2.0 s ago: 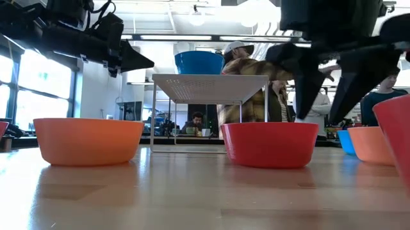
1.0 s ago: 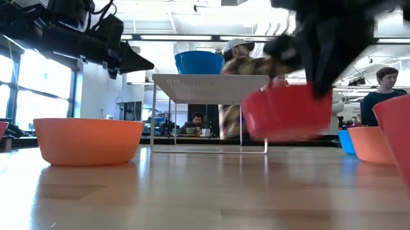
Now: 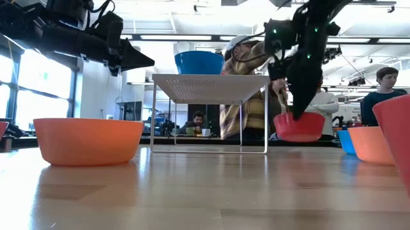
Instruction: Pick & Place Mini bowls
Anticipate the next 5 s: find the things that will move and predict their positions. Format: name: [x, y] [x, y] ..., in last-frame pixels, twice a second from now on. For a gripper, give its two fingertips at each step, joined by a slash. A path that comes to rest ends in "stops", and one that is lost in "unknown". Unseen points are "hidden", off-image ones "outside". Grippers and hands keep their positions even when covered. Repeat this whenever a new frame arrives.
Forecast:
red mini bowl: [299, 127] [299, 134] [299, 141] [299, 141] [297, 135] [277, 69] [236, 45] [219, 59] [211, 69] [210, 75] [210, 76]
robot's right gripper: [295, 120]/[295, 120] [292, 130]/[292, 130] [296, 120]/[299, 120] [295, 135]/[297, 136] [298, 137]/[298, 138] [288, 73]/[288, 73] [240, 51]/[240, 51] [225, 70]/[225, 70] [220, 73]/[220, 73] [219, 74]/[220, 75] [217, 68]/[220, 71]

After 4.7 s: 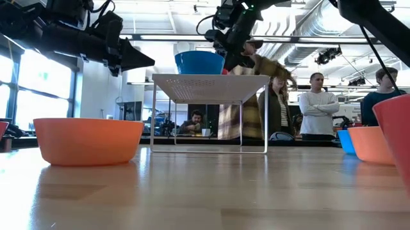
blue mini bowl: hidden hidden hidden hidden hidden hidden hidden hidden hidden [37, 47] [109, 31]
robot's left gripper: [155, 62]/[155, 62] [155, 62]/[155, 62] [155, 63]/[155, 63] [154, 71]/[154, 71] [121, 60]/[121, 59] [59, 74]/[49, 66] outside outside outside [42, 65]/[42, 65] [101, 46]/[101, 46]
robot's right gripper: [218, 74]/[221, 76] [219, 59]/[220, 59] [230, 41]/[230, 41] [265, 37]/[265, 37] [278, 34]/[278, 34] [279, 44]/[279, 44] [281, 43]/[281, 43] [282, 39]/[282, 39] stops

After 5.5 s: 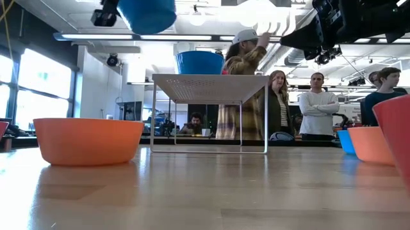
blue mini bowl: [147, 13] [180, 15] [190, 29] [195, 40] [197, 46] [198, 52] [198, 58] stops
robot's left gripper: [136, 25]/[136, 25] [169, 27]/[169, 27] [177, 46]/[177, 46] [182, 54]/[182, 54] [181, 61]/[181, 61] [179, 61]/[182, 59] [181, 63]/[184, 61] [197, 46]/[197, 46] [184, 39]/[184, 39] [163, 59]/[163, 59] [157, 65]/[157, 65]
robot's right gripper: [281, 40]/[281, 41] [281, 43]/[281, 43] [281, 45]/[281, 45] [281, 45]/[281, 45] [282, 45]/[282, 45] [282, 44]/[282, 44] [282, 45]/[282, 45] [283, 46]/[283, 46] [285, 46]/[284, 46] [307, 51]/[306, 52] [374, 67]/[364, 73]

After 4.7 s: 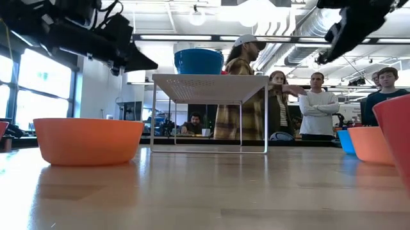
orange mini bowl: [383, 146] [383, 146] [383, 146] [363, 94] [318, 49] [300, 102] [297, 131] [293, 139] stops
robot's right gripper: [333, 59]/[331, 61] outside/[399, 97] outside [408, 96]/[408, 96] [328, 43]/[328, 43] [302, 100]/[302, 100] [297, 133]/[297, 133] [288, 133]/[288, 132] [301, 121]/[308, 122] [301, 136]/[308, 138] [303, 132]/[304, 133]

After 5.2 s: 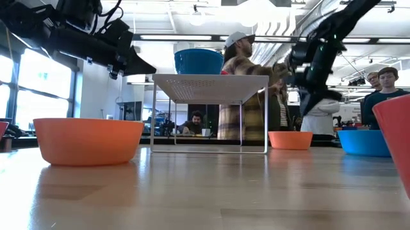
orange mini bowl: [290, 140] [290, 140] [290, 140] [290, 140] [290, 137] [281, 96] [259, 60] [227, 64] hidden hidden hidden
robot's right gripper: [302, 116]/[302, 116] [303, 124]/[309, 126] [302, 137]/[309, 139] [301, 138]/[302, 138] [302, 136]/[302, 136] [297, 107]/[297, 107] [268, 61]/[268, 61] [231, 68]/[231, 68] [221, 73]/[221, 73] [219, 81]/[219, 81] [218, 81]/[219, 82]

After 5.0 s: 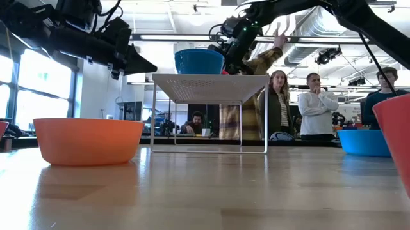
robot's left gripper: [157, 69]/[157, 69] [157, 69]/[157, 69] [157, 69]/[157, 69] [157, 69]/[157, 69] [156, 72]/[156, 72] [156, 73]/[156, 73] [150, 78]/[150, 78] [115, 73]/[115, 73] [40, 85]/[39, 85] [18, 101]/outside outside
robot's right gripper: [218, 81]/[219, 82] [216, 80]/[218, 81] [215, 79]/[219, 82] [217, 75]/[217, 75] [204, 64]/[204, 64] [237, 53]/[237, 53] [277, 49]/[277, 49] [282, 50]/[282, 50] [281, 47]/[281, 47] [281, 43]/[281, 43] [281, 42]/[281, 42]

